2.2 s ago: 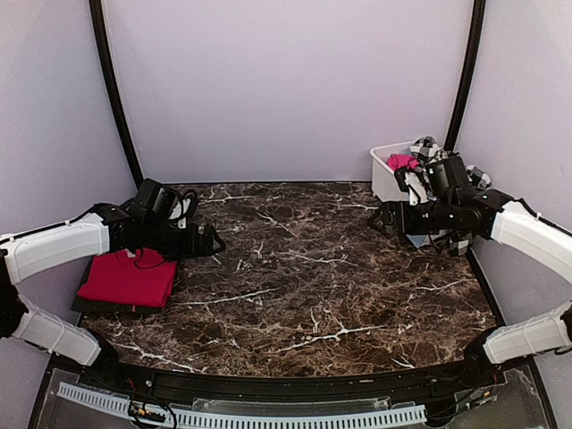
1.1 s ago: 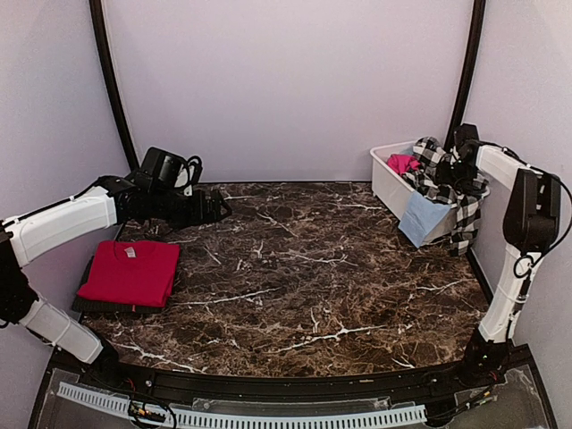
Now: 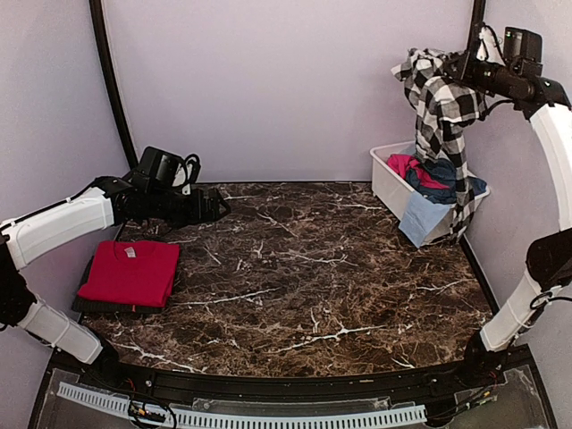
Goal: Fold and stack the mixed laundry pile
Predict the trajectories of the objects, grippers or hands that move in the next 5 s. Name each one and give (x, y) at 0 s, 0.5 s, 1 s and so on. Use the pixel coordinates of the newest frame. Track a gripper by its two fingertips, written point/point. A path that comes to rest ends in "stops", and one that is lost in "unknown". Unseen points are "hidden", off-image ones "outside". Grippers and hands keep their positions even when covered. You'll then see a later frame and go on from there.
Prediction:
black and white checkered shirt: (442, 114) (378, 195) (326, 260) (326, 260) (327, 261) (325, 261) (317, 257) (296, 246) (291, 266) stops
robot's left gripper: (200, 218)/(231, 210) (179, 204)/(208, 190) (187, 214)/(214, 202) (226, 247)/(253, 242) (253, 240)/(277, 235) (259, 241)/(278, 237) (238, 219)/(238, 219) (213, 200)/(214, 199) (193, 223)/(215, 215) (188, 230)/(211, 220) (187, 230)/(211, 220)
robot's right gripper: (442, 64)/(443, 65) (349, 66)/(350, 66) (342, 192)/(368, 194) (315, 269)/(339, 261) (294, 305)/(320, 294) (297, 319)/(314, 311) (343, 250)/(344, 250) (377, 213)/(381, 213) (368, 236)/(392, 236) (311, 318)/(332, 304) (290, 321)/(310, 304)

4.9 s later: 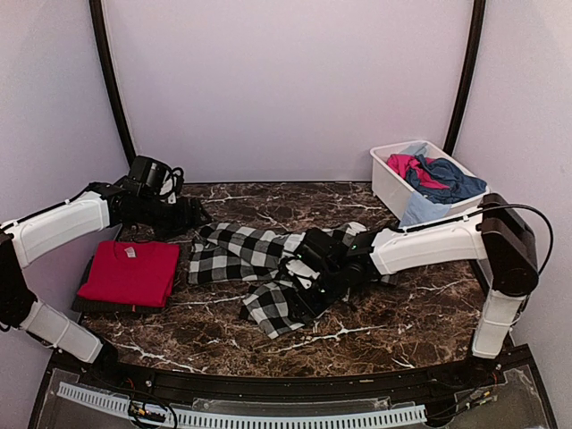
black and white checkered shirt: (291, 266) (291, 267) (291, 268) (291, 268) (291, 266) (300, 262) (316, 258) (333, 254) (336, 253) stops
robot's left gripper: (187, 230)/(211, 220) (186, 230)/(211, 220) (186, 232)/(211, 223) (186, 233)/(213, 224) (186, 234)/(214, 225) (185, 232)/(215, 224) (192, 235)/(216, 229) (217, 258)/(229, 258) (240, 246)/(254, 254) (243, 267)/(248, 282) (249, 275)/(251, 286)
robot's right gripper: (290, 319)/(310, 303) (297, 312)/(297, 312) (321, 298)/(330, 291) (279, 338)/(299, 313) (278, 338)/(286, 329) (336, 194)/(337, 194) (403, 142)/(404, 141) (419, 197)/(420, 196) (418, 201)/(419, 201) (420, 192)/(421, 192) (420, 191)/(421, 191)

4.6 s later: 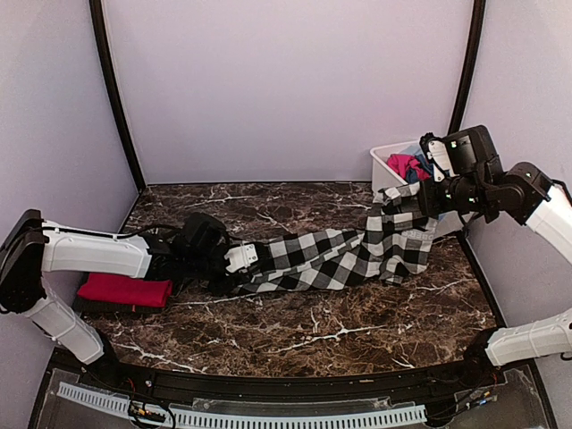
robot's left gripper: (245, 268)/(249, 281) (250, 278)/(251, 289) (251, 268)/(252, 280) (255, 262)/(257, 270) (251, 266)/(252, 278) (284, 263)/(286, 282) (248, 278)/(249, 294) (265, 269)/(266, 280) (279, 284)/(279, 293) (275, 285)/(274, 292) (270, 281)/(270, 288)

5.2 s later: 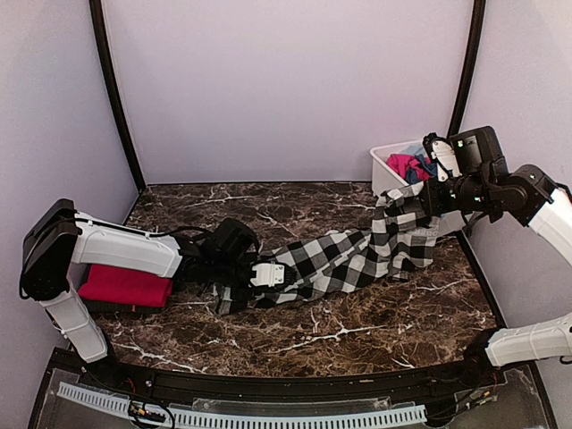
black and white checkered shirt: (344, 256) (344, 256) (327, 217) (310, 169) (321, 187) (300, 228) (278, 258) (276, 255) (275, 255) (274, 256) (279, 254)
robot's left gripper: (270, 281)/(270, 288) (270, 284)/(270, 285) (227, 179)/(228, 180) (163, 95)/(164, 96) (126, 76)/(127, 77) (163, 114)/(164, 115) (200, 180)/(206, 181) (171, 170)/(201, 169) (146, 172)/(178, 169) (161, 185)/(190, 185) (143, 186)/(170, 180)
robot's right gripper: (421, 192)/(422, 192) (421, 192)/(422, 192) (417, 136)/(418, 136) (454, 44)/(455, 44) (538, 4)/(538, 4) (421, 65)/(422, 65) (330, 135)/(349, 126) (337, 128)/(368, 116) (344, 208)/(368, 201) (315, 210)/(324, 209) (332, 220)/(338, 219)

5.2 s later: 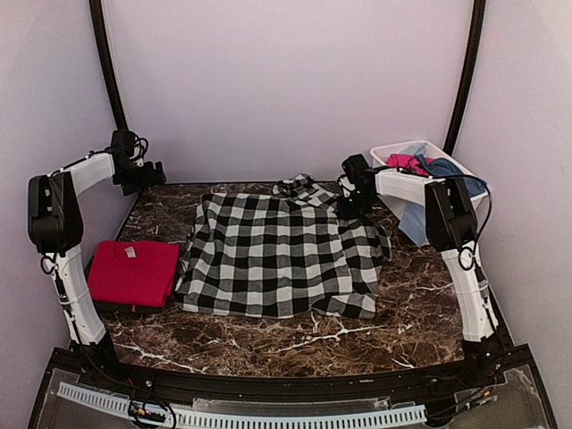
black and white checkered shirt: (282, 253) (292, 251) (294, 250) (294, 250) (294, 250) (291, 246) (283, 238) stops
robot's left gripper: (141, 188)/(167, 180) (202, 205)/(230, 212) (313, 277)/(317, 299) (356, 296)/(356, 316) (356, 311)/(356, 316) (354, 283)/(354, 284) (312, 215)/(312, 216) (303, 209)/(303, 210) (303, 208)/(304, 208) (303, 208)/(304, 208) (276, 194)/(295, 197)
robot's right gripper: (343, 217)/(349, 217) (340, 193)/(356, 192) (365, 208)/(382, 209) (393, 209)/(409, 212) (399, 217)/(416, 220) (402, 218)/(418, 221) (397, 234)/(413, 238) (367, 242)/(380, 244) (323, 237)/(337, 235) (338, 245)/(340, 244) (338, 203)/(339, 203)

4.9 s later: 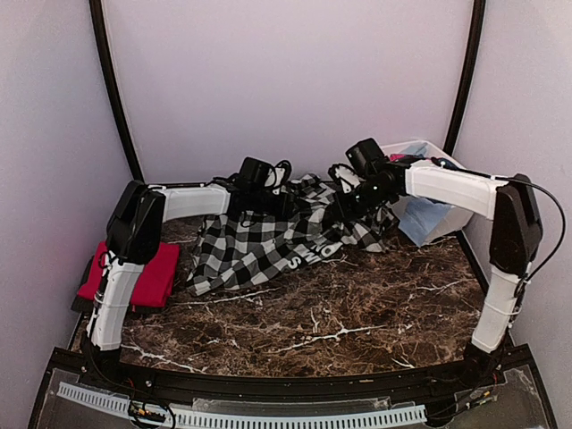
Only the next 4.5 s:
black and white checkered shirt: (281, 234) (284, 237) (292, 248) (299, 260) stops
robot's left gripper: (285, 205)/(301, 208) (248, 200)/(268, 206) (265, 258)/(281, 279) (323, 338)/(326, 367) (349, 342)/(351, 364) (335, 347)/(338, 369) (339, 334)/(345, 356) (343, 344)/(344, 350) (332, 364)/(332, 365) (333, 340)/(333, 342)
robot's right gripper: (333, 218)/(334, 217) (353, 213)/(354, 213) (375, 283)/(377, 285) (381, 279)/(392, 287) (372, 262)/(385, 267) (363, 264)/(376, 268) (360, 260)/(373, 263) (363, 257)/(376, 260) (365, 253)/(378, 255) (374, 243)/(386, 243)

